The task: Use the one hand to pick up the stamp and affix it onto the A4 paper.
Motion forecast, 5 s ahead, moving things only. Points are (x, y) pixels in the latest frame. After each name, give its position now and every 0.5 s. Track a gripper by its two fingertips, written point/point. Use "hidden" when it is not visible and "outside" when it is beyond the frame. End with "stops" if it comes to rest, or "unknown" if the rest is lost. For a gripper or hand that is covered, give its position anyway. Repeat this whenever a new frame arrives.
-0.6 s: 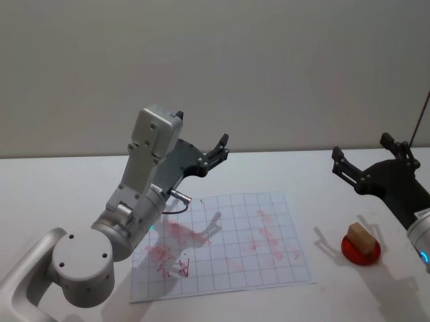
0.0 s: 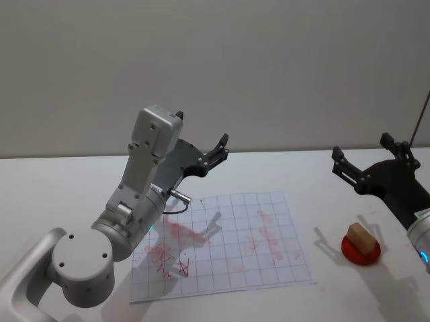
wooden block stamp: (361, 239) (361, 239) (361, 239) (361, 239) (361, 239) (361, 239) (362, 238) (362, 235) (336, 209) (293, 190) (261, 208)
robot's right gripper: (335, 154)/(381, 140) (336, 155)/(382, 141) (355, 176)/(400, 163) (370, 220)/(413, 205) (364, 244)/(403, 225) (349, 245)/(385, 225) (351, 240)/(372, 228) (356, 237)/(365, 232) (337, 209)/(346, 204) (285, 184)/(293, 179) (251, 207)/(258, 201)

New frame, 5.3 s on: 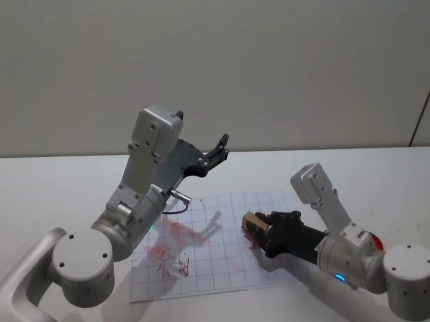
wooden block stamp: (255, 226) (258, 210) (261, 194) (287, 152) (342, 162) (364, 197) (382, 223) (380, 239) (378, 239) stops
robot's right gripper: (250, 226)/(256, 219) (254, 238)/(260, 232) (252, 218)/(259, 213) (282, 154)/(290, 149) (335, 165)/(343, 161) (357, 200)/(366, 195) (375, 227)/(384, 222) (374, 242)/(382, 237) (365, 247)/(379, 237) (356, 253)/(385, 233) unknown

